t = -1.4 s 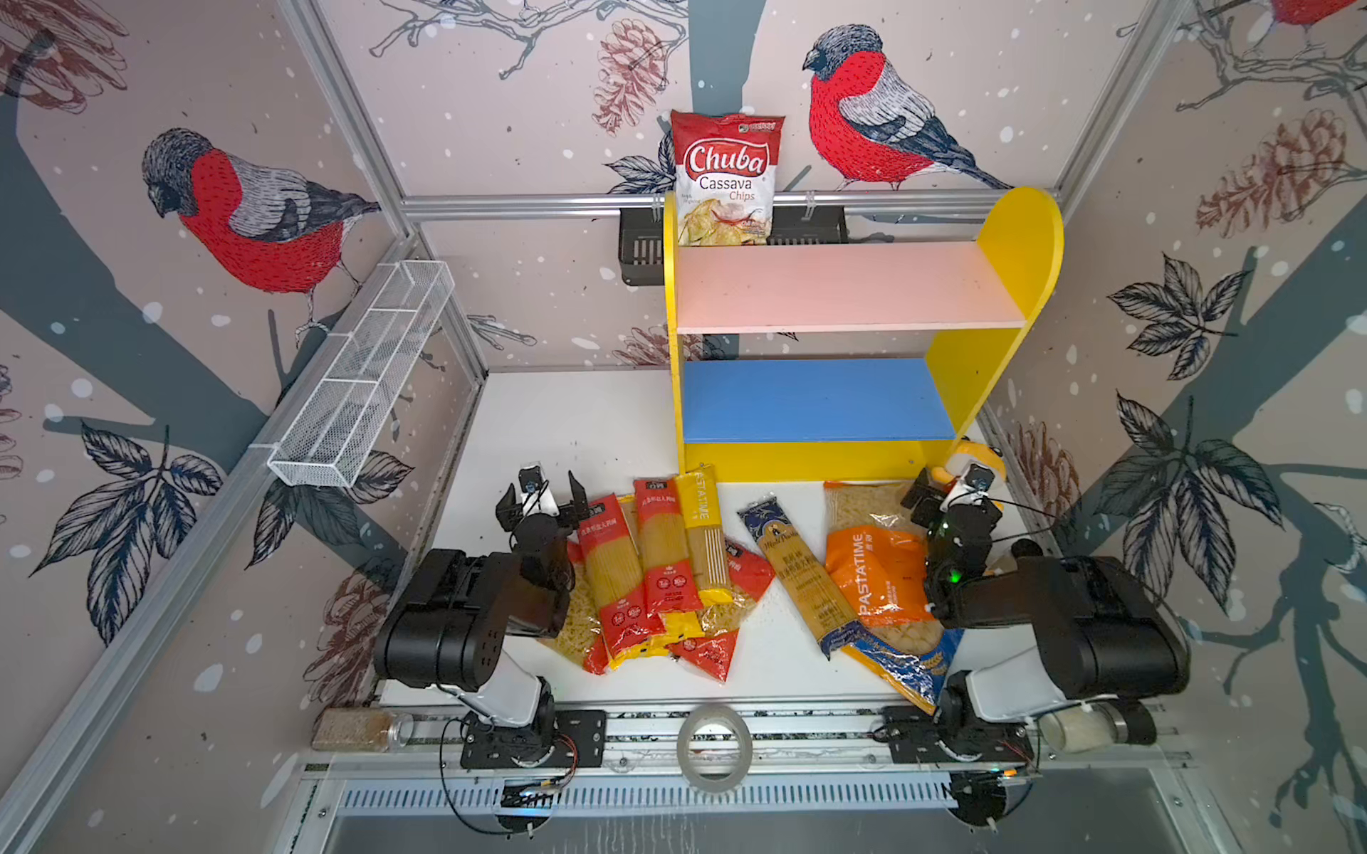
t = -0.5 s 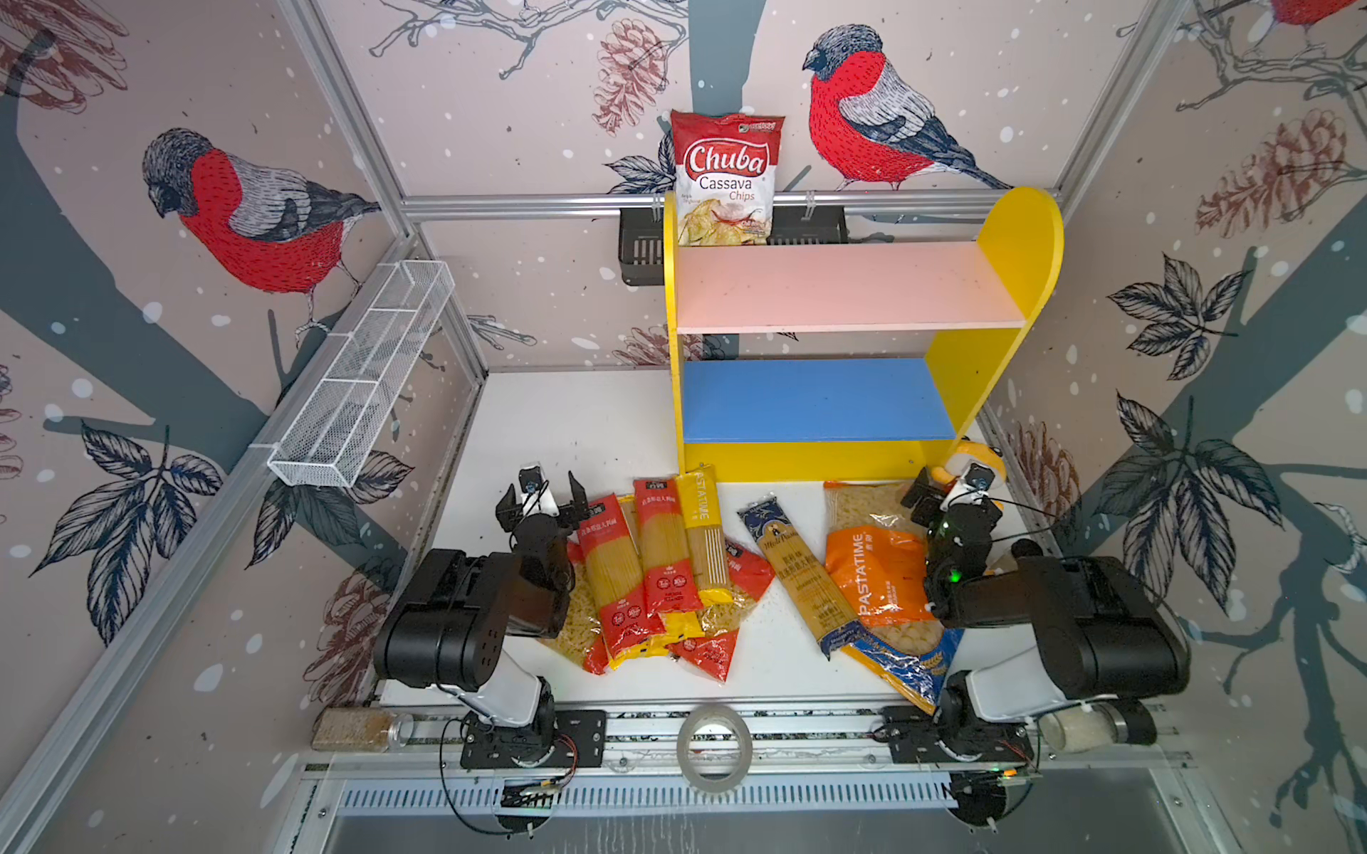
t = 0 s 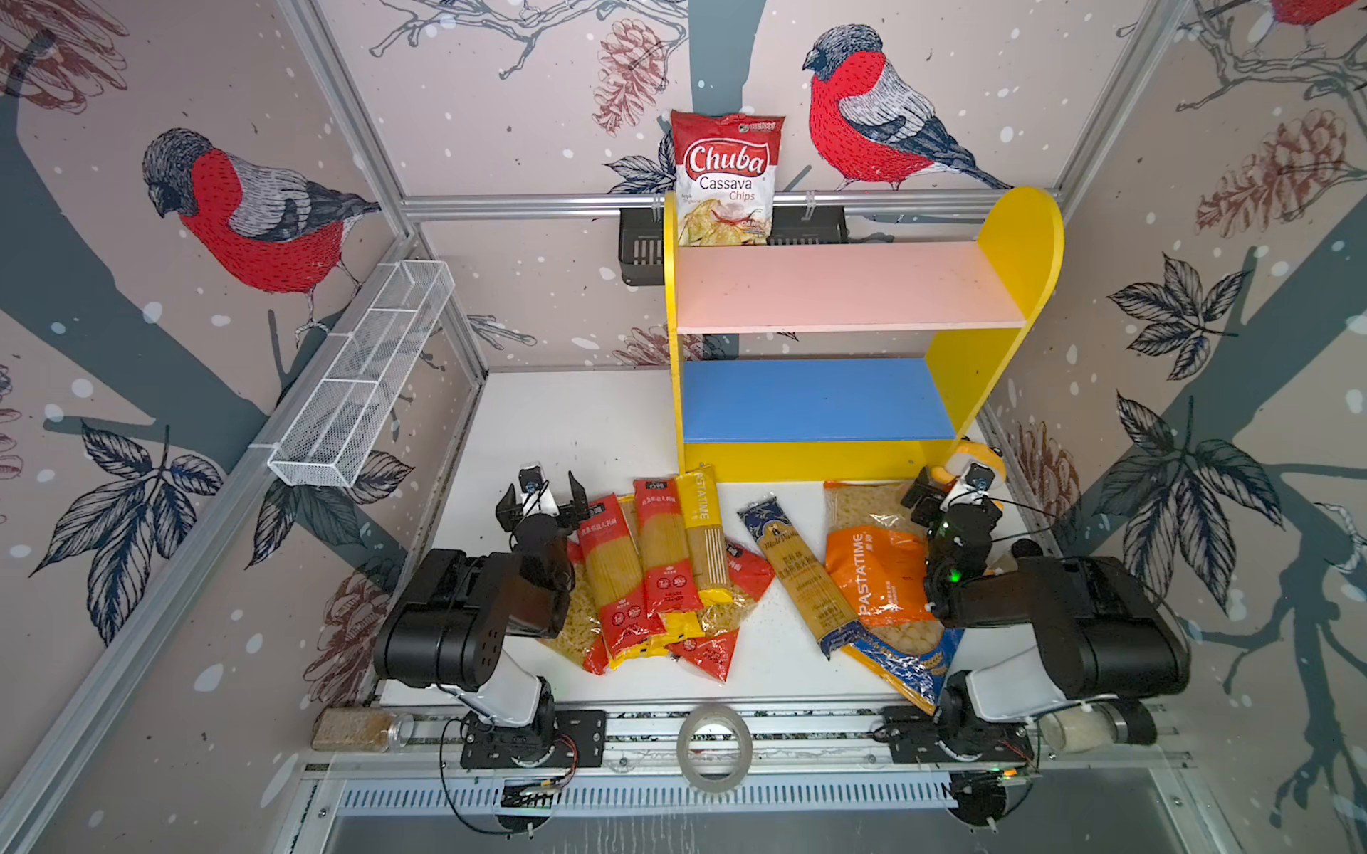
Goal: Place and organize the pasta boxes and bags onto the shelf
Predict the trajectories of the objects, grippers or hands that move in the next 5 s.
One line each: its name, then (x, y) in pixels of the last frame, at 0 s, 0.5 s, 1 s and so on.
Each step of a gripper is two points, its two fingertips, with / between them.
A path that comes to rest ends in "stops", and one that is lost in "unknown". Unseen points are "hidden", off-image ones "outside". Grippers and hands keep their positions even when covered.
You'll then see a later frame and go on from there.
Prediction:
blue and yellow spaghetti bag: (799, 576) (799, 576) (799, 576) (799, 576) (799, 576) (799, 576) (799, 576) (799, 576) (799, 580) (801, 585) (801, 542)
robot's left gripper: (514, 487)/(567, 475) (514, 487)/(567, 475) (513, 488)/(567, 476) (493, 478)/(548, 450) (567, 464)/(605, 450) (663, 494)/(706, 493) (708, 512)/(748, 513) (700, 510)/(736, 508) (716, 519)/(749, 517) (717, 514)/(750, 512) (710, 485)/(741, 480)
robot's right gripper: (925, 472)/(977, 491) (924, 472)/(976, 491) (924, 460)/(978, 480) (937, 439)/(982, 471) (869, 456)/(907, 477) (800, 489)/(840, 497) (797, 525)/(817, 529) (793, 531)/(815, 535) (789, 553)/(813, 556) (784, 563)/(793, 565) (792, 526)/(798, 526)

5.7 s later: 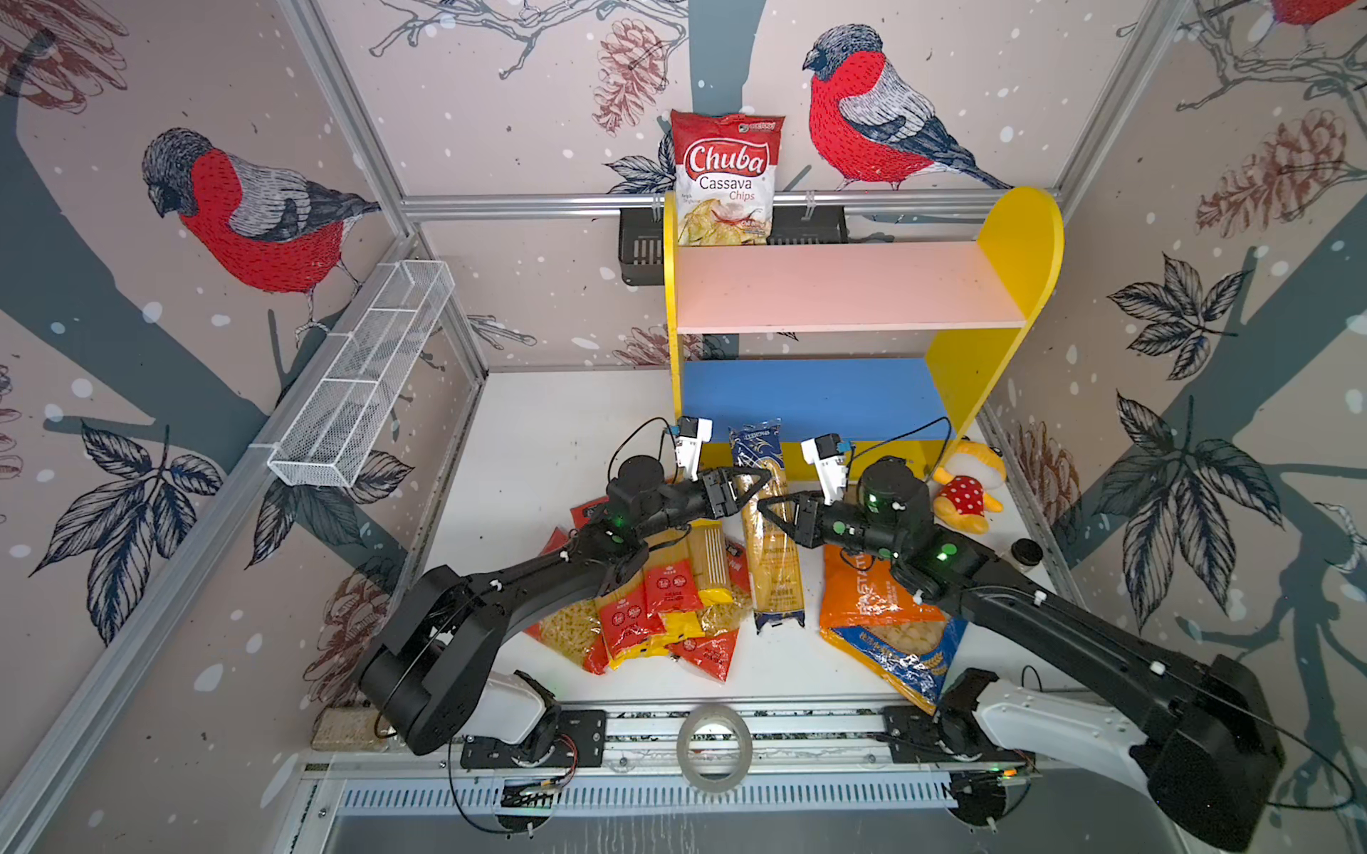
blue and yellow spaghetti bag: (767, 525) (767, 519) (775, 465) (779, 432) (764, 380) (738, 328) (720, 307) (711, 305) (710, 293) stops
robot's left gripper: (754, 476)/(768, 475) (765, 467)/(771, 466) (773, 414)/(776, 415) (775, 377)/(778, 377) (745, 331)/(751, 328) (678, 358)/(699, 355) (636, 401)/(665, 394) (639, 415)/(667, 406) (643, 424)/(669, 415) (649, 437)/(675, 427) (656, 440)/(682, 430)
robot's right gripper: (760, 504)/(765, 503) (762, 498)/(770, 498) (783, 511)/(797, 506) (787, 497)/(790, 492) (781, 447)/(781, 446) (753, 355)/(754, 359) (719, 318)/(725, 336) (721, 350)/(725, 362) (716, 318)/(716, 328) (716, 331)/(717, 350) (695, 324)/(697, 333)

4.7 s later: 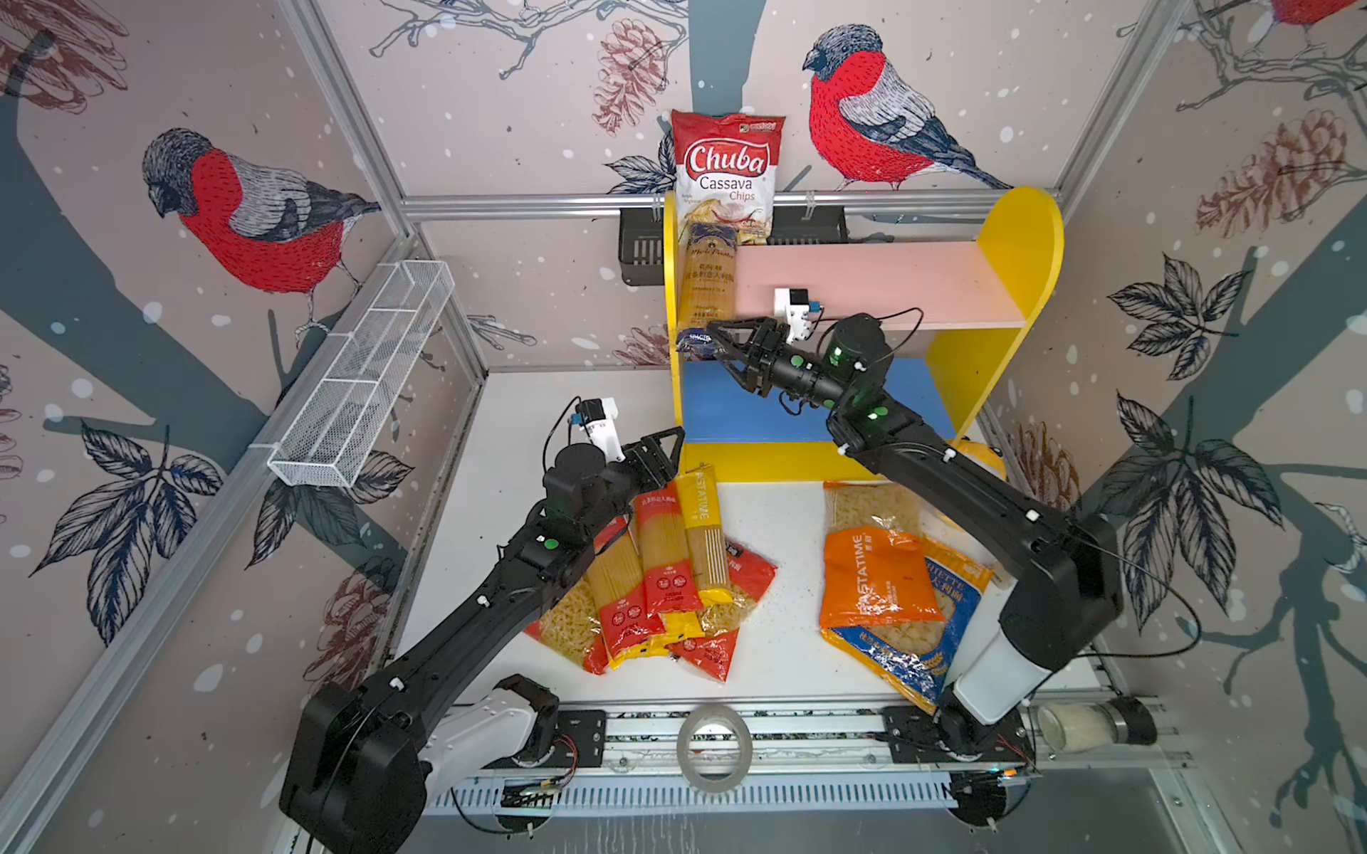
red spaghetti bag: (664, 547) (664, 547) (664, 547) (664, 547) (664, 547) (663, 547) (660, 547) (662, 548) (682, 533) (697, 508) (695, 495)
robot's left gripper: (655, 441)/(681, 431) (656, 441)/(682, 432) (657, 443)/(683, 434) (635, 448)/(668, 440) (632, 496)/(661, 487) (639, 534)/(664, 525) (646, 539)/(653, 536) (637, 519)/(649, 515) (622, 501)/(646, 487) (675, 496)/(697, 488) (691, 483)/(702, 481)
robot's right gripper: (710, 326)/(712, 344) (699, 326)/(701, 333) (696, 327)/(703, 342) (738, 374)/(746, 388) (728, 503)/(741, 507) (670, 550)/(693, 557) (651, 558)/(670, 566) (661, 566)/(666, 568) (685, 559)/(689, 561) (707, 528)/(710, 528) (701, 535)/(705, 534)

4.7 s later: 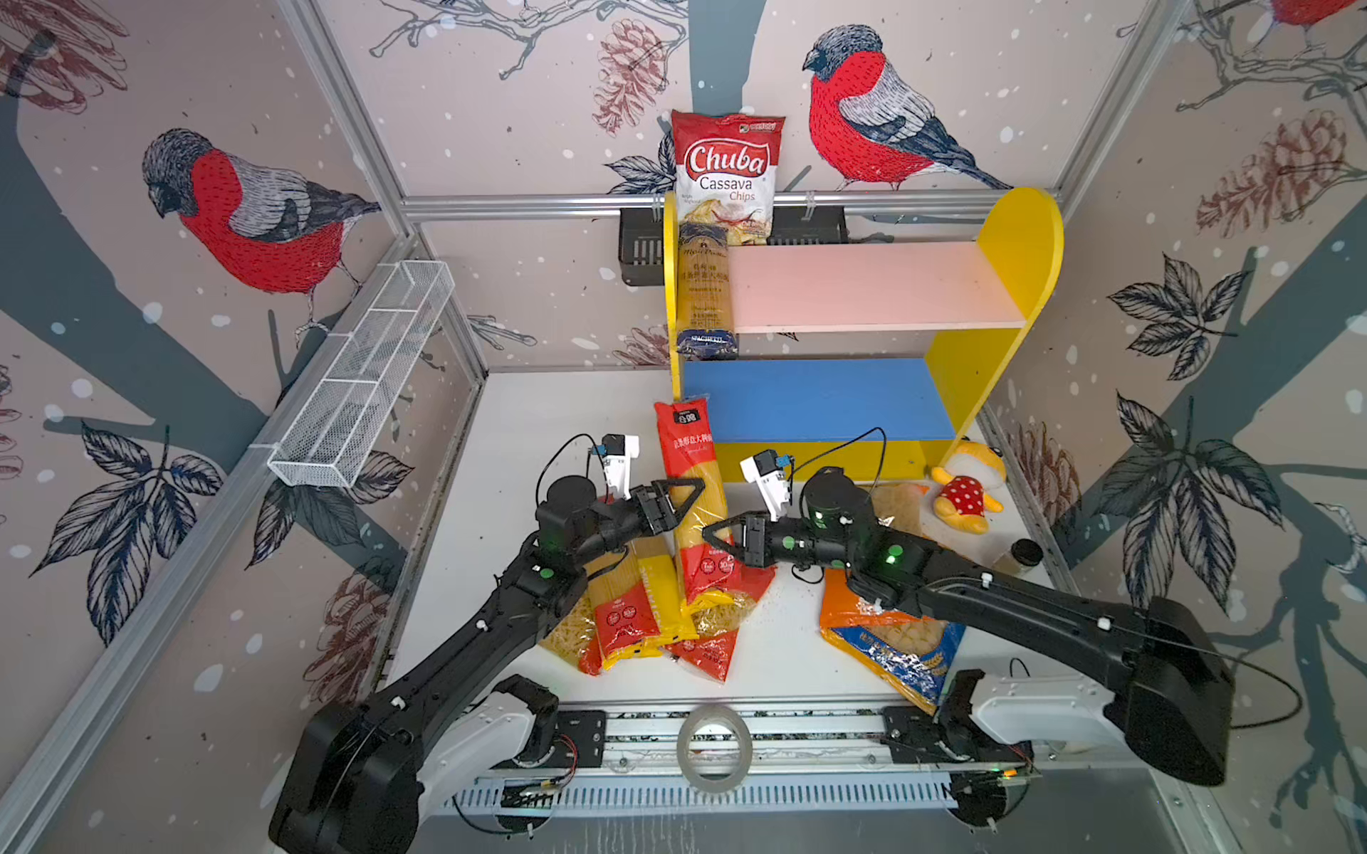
red spaghetti bag: (698, 500) (692, 493) (686, 486) (687, 464) (715, 382) (735, 356) (747, 328) (755, 306) (760, 269) stops
robot's left gripper: (683, 489)/(702, 484) (692, 481)/(698, 480) (685, 492)/(689, 493) (685, 427)/(689, 429) (716, 365)/(720, 365) (734, 342)/(737, 342) (747, 313)/(753, 314) (731, 307)/(746, 309) (715, 324)/(733, 324) (658, 364)/(681, 362) (655, 374)/(678, 370)
robot's right gripper: (704, 532)/(708, 531) (701, 536)/(706, 534) (722, 523)/(728, 518) (733, 515)/(736, 505) (761, 478)/(756, 465) (752, 455)/(749, 449) (769, 417)/(768, 416) (772, 374)/(771, 374) (769, 335)/(769, 337) (761, 326)/(761, 329) (761, 314)/(761, 320)

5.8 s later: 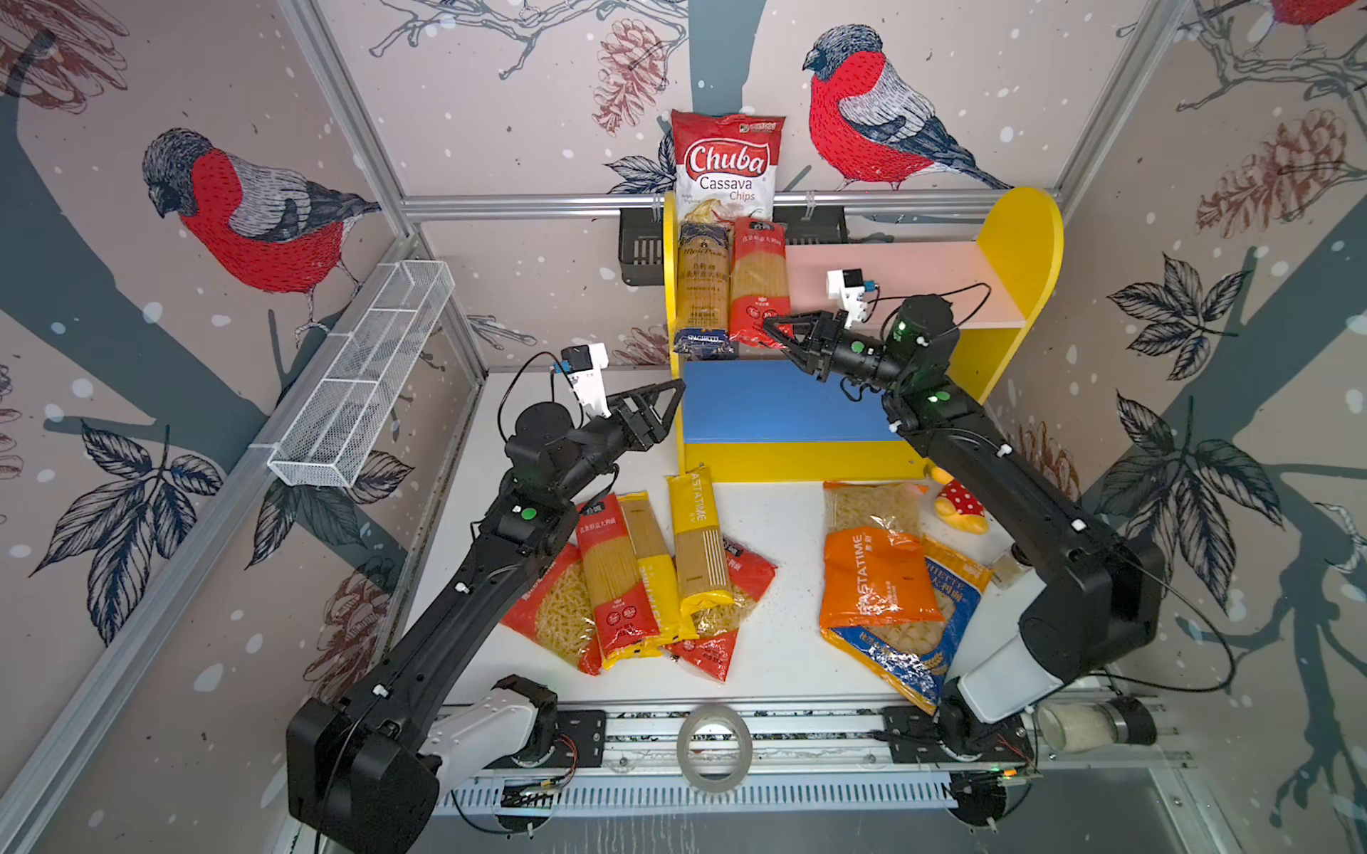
red spaghetti bag: (613, 574) (613, 574) (613, 574) (613, 574) (613, 574) (614, 570) (622, 563) (632, 561) (638, 564) (640, 559) (663, 544)
robot's left gripper: (657, 387)/(681, 383) (657, 391)/(680, 387) (649, 403)/(674, 400) (599, 498)/(627, 483) (577, 561)/(603, 540) (596, 567)/(608, 555) (599, 557)/(611, 545) (594, 525)/(615, 508) (602, 544)/(624, 527) (623, 558)/(632, 550) (609, 518)/(624, 507)
robot's right gripper: (765, 323)/(765, 328) (767, 325)/(767, 329) (782, 336)/(781, 352) (709, 483)/(721, 489) (628, 565)/(647, 565) (617, 569)/(630, 570) (626, 560)/(630, 561) (643, 538)/(645, 538) (646, 552)/(658, 554) (635, 552)/(646, 554) (654, 536)/(657, 537)

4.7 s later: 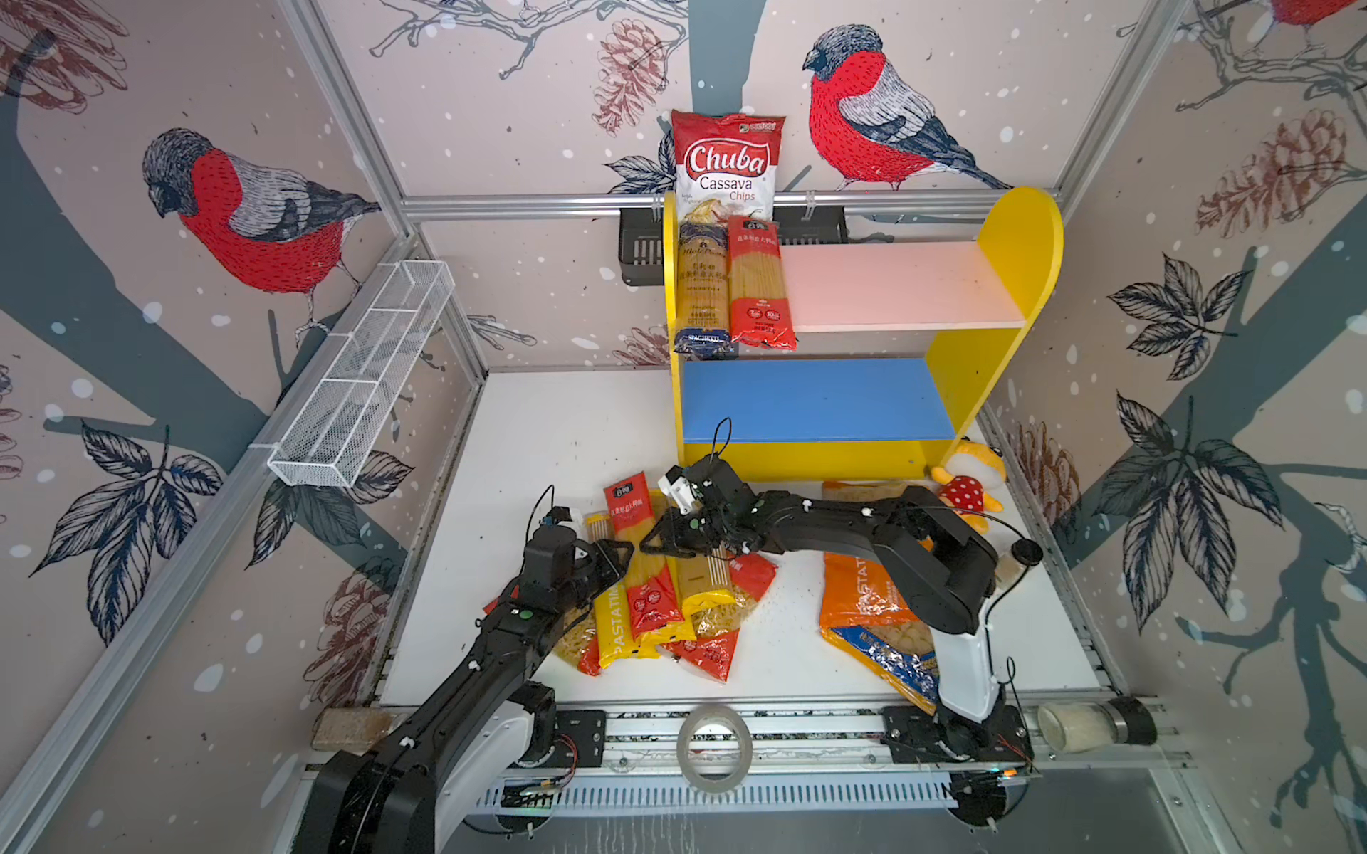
red spaghetti bag: (643, 555) (677, 536) (709, 496) (725, 487) (735, 472) (747, 437) (764, 384) (779, 349) (807, 297) (814, 278) (813, 275)
robot's left gripper: (622, 554)/(632, 547) (611, 502)/(631, 490) (665, 475)/(686, 477) (711, 453)/(722, 465) (730, 446)/(733, 450) (741, 401)/(746, 407) (758, 359)/(763, 363) (771, 328)/(776, 332) (741, 284)/(761, 293) (717, 344)/(736, 350) (705, 369)/(724, 374)
robot's right gripper: (640, 548)/(645, 549) (673, 529)/(676, 529) (711, 497)/(713, 495) (732, 498)/(733, 494) (745, 489)/(747, 481) (765, 494)/(772, 470) (775, 495)/(779, 474) (783, 454)/(784, 448) (815, 381)/(815, 380) (825, 317)/(826, 321) (812, 309)/(812, 315)

